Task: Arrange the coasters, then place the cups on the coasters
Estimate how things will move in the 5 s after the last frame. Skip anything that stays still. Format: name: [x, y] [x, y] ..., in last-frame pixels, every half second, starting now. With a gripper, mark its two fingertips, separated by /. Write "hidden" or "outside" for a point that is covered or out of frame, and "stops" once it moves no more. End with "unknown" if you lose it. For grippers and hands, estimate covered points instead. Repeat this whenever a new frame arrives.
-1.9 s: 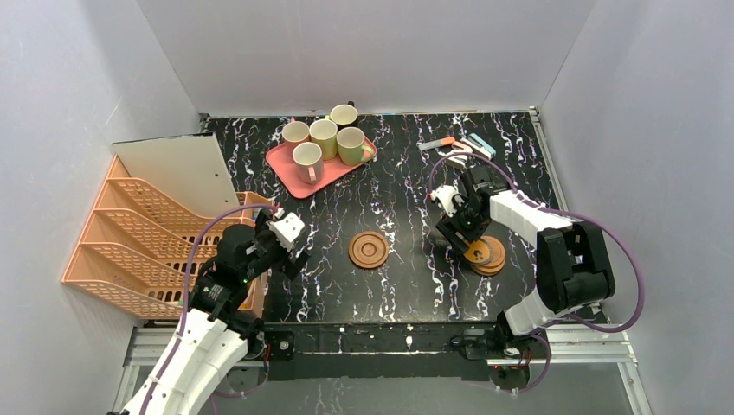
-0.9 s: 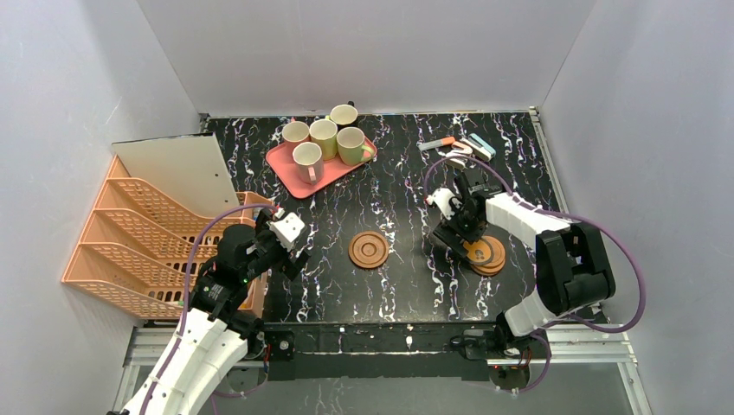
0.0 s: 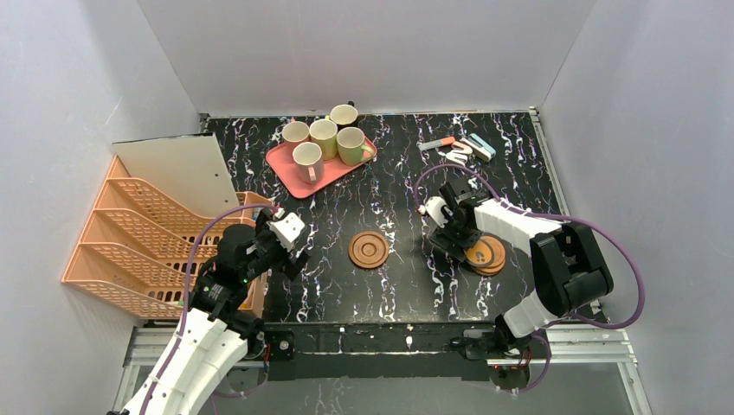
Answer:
orange coaster with black markings: [479, 252] [471, 255] [463, 257] [461, 258] hidden [455, 242] hidden hidden [459, 204] stops
robot's right gripper: [460, 258]/[474, 237] [449, 257]/[461, 238] [430, 253]/[442, 231] [451, 264]/[464, 235] [463, 281]/[474, 252] [456, 259]/[467, 230] [453, 224]/[467, 197] [462, 206]/[485, 183] [484, 232]/[507, 209] [492, 239]/[514, 216] [480, 242]/[501, 219]

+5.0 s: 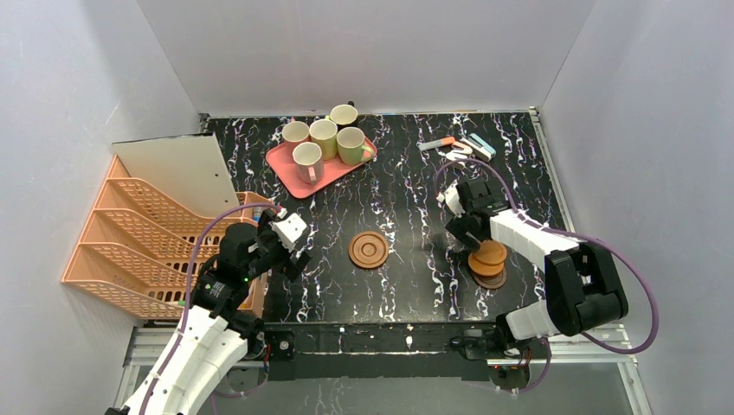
light brown wooden coaster: [490, 250] [473, 244] [447, 244] stops
orange-brown wooden coaster: [485, 261] [481, 260] [479, 259] [479, 259] [479, 259] [479, 259] [481, 258] [493, 252] [503, 241] stops
robot's right gripper: [478, 242]/[499, 219] [461, 234]/[480, 209] [428, 242]/[443, 215] [433, 220]/[453, 194] [471, 223]/[494, 200] [482, 246]/[504, 221] [484, 254]/[503, 228] [494, 239]/[514, 215] [512, 229]/[534, 207] [477, 190]/[504, 168] [430, 234]/[446, 206]

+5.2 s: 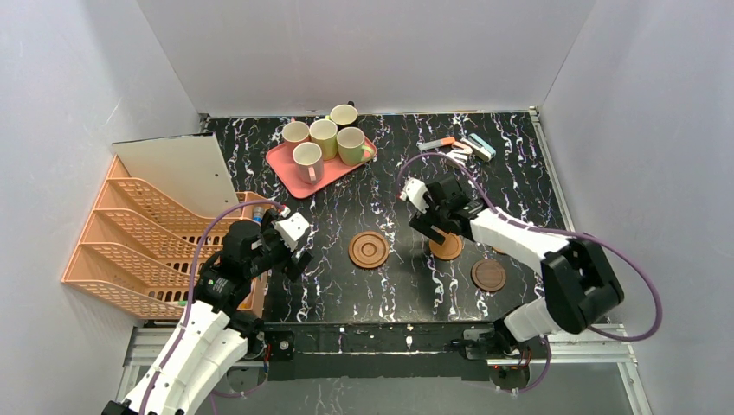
light brown wooden coaster: [446, 244] [447, 243] [458, 236] [469, 231] hidden hidden hidden hidden hidden hidden hidden
dark walnut coaster: [489, 274] [489, 274] [489, 274] [489, 274] [489, 274] [489, 274] [481, 273] [460, 266] stops
robot's right gripper: [436, 231]/[453, 204] [448, 229]/[465, 204] [472, 226]/[492, 202] [471, 222]/[493, 199] [478, 235]/[498, 211] [490, 249]/[511, 223] [487, 269]/[503, 241] [431, 261]/[442, 232] [387, 249]/[395, 219] [373, 240]/[382, 211] [351, 246]/[357, 216]

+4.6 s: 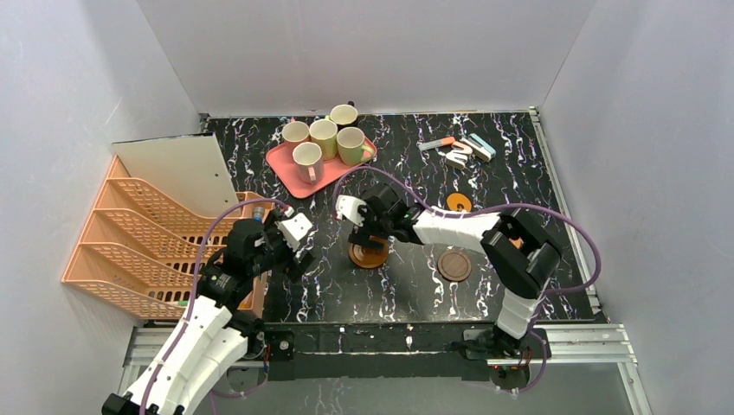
ridged brown wooden coaster: [368, 250] [351, 252] [343, 251] stops
light brown wooden coaster: hidden hidden hidden [469, 230] hidden hidden [469, 230] [469, 230] [469, 230] [469, 230] [449, 236]
dark walnut coaster: [454, 265] [454, 265] [454, 265] [454, 265] [473, 268] [492, 272] [506, 273] stops
robot's right gripper: [368, 240]/[376, 211] [345, 249]/[351, 219] [347, 244]/[356, 215] [386, 227]/[397, 195] [408, 261]/[414, 231] [442, 258]/[449, 227] [462, 230]/[479, 201] [509, 251]/[528, 224] [484, 212]/[508, 190] [456, 225]/[475, 201] [456, 226]/[474, 202]

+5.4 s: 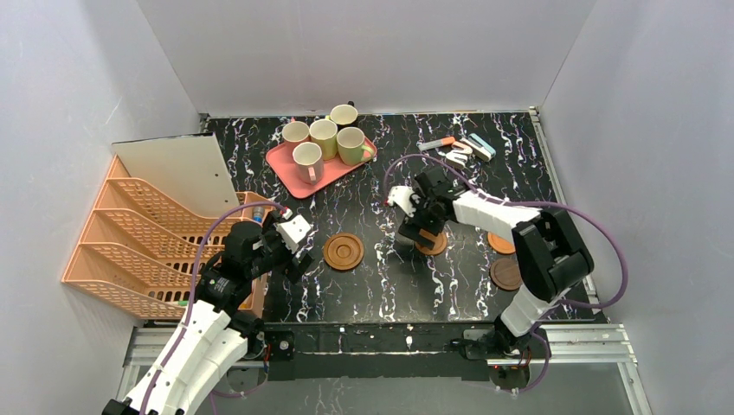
ridged brown wooden coaster: [343, 251] [343, 251] [343, 251] [343, 251] [343, 251] [337, 249] [330, 247] [324, 244] hidden [320, 240] [320, 240]
light brown wooden coaster: [430, 241] [411, 251] [403, 258] [403, 258] [403, 258] [403, 258] [403, 258] [403, 258] [403, 258] [397, 254] [384, 244]
robot's left gripper: [290, 232]/[313, 259] [290, 232]/[313, 259] [290, 232]/[313, 259] [293, 234]/[315, 262] [296, 220]/[318, 245] [314, 217]/[333, 245] [312, 212]/[330, 238] [307, 205]/[326, 229] [305, 200]/[325, 223] [280, 186]/[309, 206] [270, 211]/[300, 232]
robot's right gripper: [421, 244]/[431, 218] [397, 261]/[402, 233] [396, 262]/[400, 233] [405, 238]/[414, 207] [408, 251]/[417, 221] [409, 250]/[419, 221] [409, 251]/[418, 221] [404, 258]/[412, 228] [401, 254]/[409, 225] [391, 243]/[402, 215] [378, 232]/[391, 205]

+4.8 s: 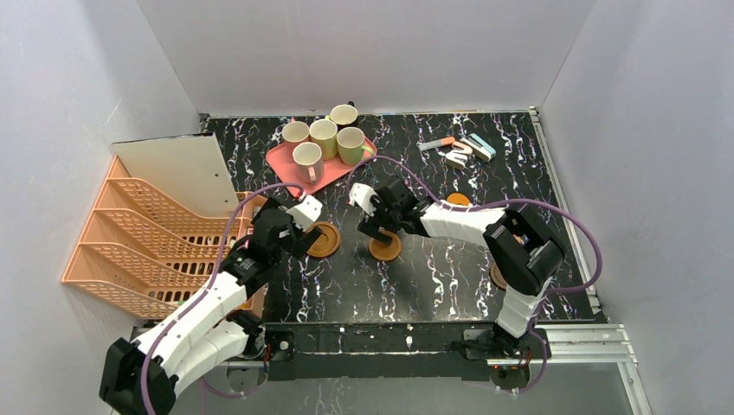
orange-brown wooden coaster: [503, 238] [503, 238] [503, 238] [503, 238] [503, 239] [499, 239] [495, 239] [480, 240] [444, 243] stops
robot's left gripper: [272, 212]/[301, 233] [269, 215]/[299, 235] [255, 221]/[288, 239] [252, 221]/[286, 238] stops
robot's right gripper: [379, 234]/[391, 206] [390, 224]/[404, 195] [483, 217]/[512, 200] [499, 233]/[528, 219] [480, 239]/[503, 219] [472, 236]/[495, 214] [497, 232]/[522, 214] [463, 242]/[479, 217] [430, 246]/[442, 219] [429, 249]/[442, 222] [431, 252]/[444, 224]

